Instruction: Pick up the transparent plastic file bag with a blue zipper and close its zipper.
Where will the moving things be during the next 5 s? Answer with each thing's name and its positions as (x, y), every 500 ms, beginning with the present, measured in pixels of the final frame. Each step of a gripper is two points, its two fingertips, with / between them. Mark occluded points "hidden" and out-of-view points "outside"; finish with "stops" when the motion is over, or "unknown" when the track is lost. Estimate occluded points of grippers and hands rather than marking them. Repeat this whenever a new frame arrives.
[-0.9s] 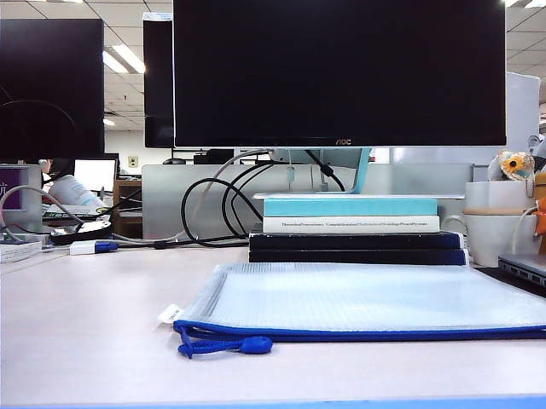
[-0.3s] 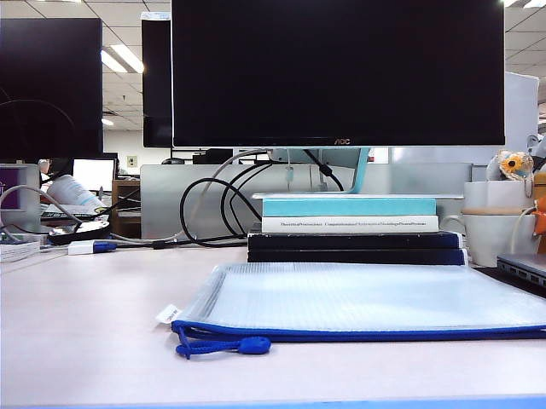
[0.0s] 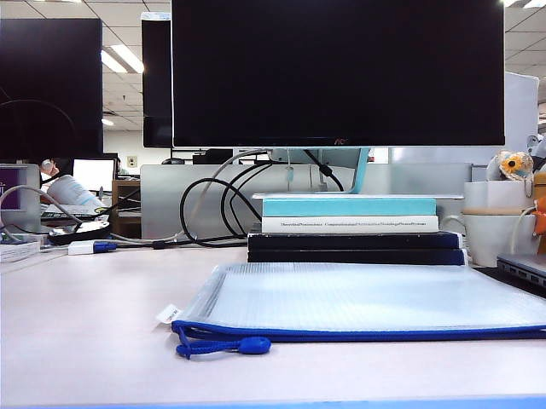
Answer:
transparent file bag with blue zipper: (365, 300) (365, 300) (365, 300) (365, 300) (365, 300) (365, 300) (365, 300) (365, 296) (363, 274) (351, 229) (334, 189)
left gripper: outside outside outside (89, 102)/(94, 96) (95, 100)/(99, 94) (96, 106)/(100, 100) (100, 118)/(104, 112) (105, 116)/(107, 108) (123, 109)/(121, 87) (154, 76)/(158, 58) (179, 36)/(190, 34)
right gripper: outside (428, 50)/(424, 45) (361, 113)/(357, 107) (287, 240)/(281, 233) (216, 300)/(210, 293) (200, 328)/(193, 321) (204, 357)/(197, 349) (216, 320)/(209, 314) (215, 150)/(208, 143) (217, 44)/(210, 38) outside

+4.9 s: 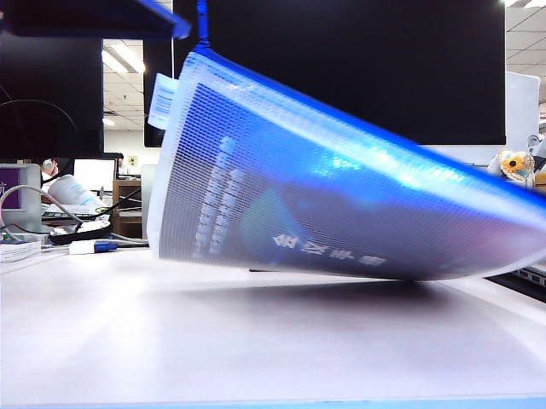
transparent file bag with blue zipper: (334, 189) (328, 186) (315, 179) (293, 175) (265, 184) (249, 196) (244, 223) (226, 302) stops
left gripper: (177, 32)/(189, 30) (196, 62)/(201, 57) (195, 69)/(197, 63) (174, 70)/(176, 64) (142, 89)/(145, 83) (124, 107)/(127, 101) (123, 111)/(127, 105) (113, 112)/(118, 105) outside outside outside
right gripper: outside outside outside (401, 68)/(394, 65) (514, 122)/(503, 118) (501, 128)/(472, 120) (470, 124)/(425, 107) (458, 109)/(419, 89) (469, 65)/(448, 48) outside outside

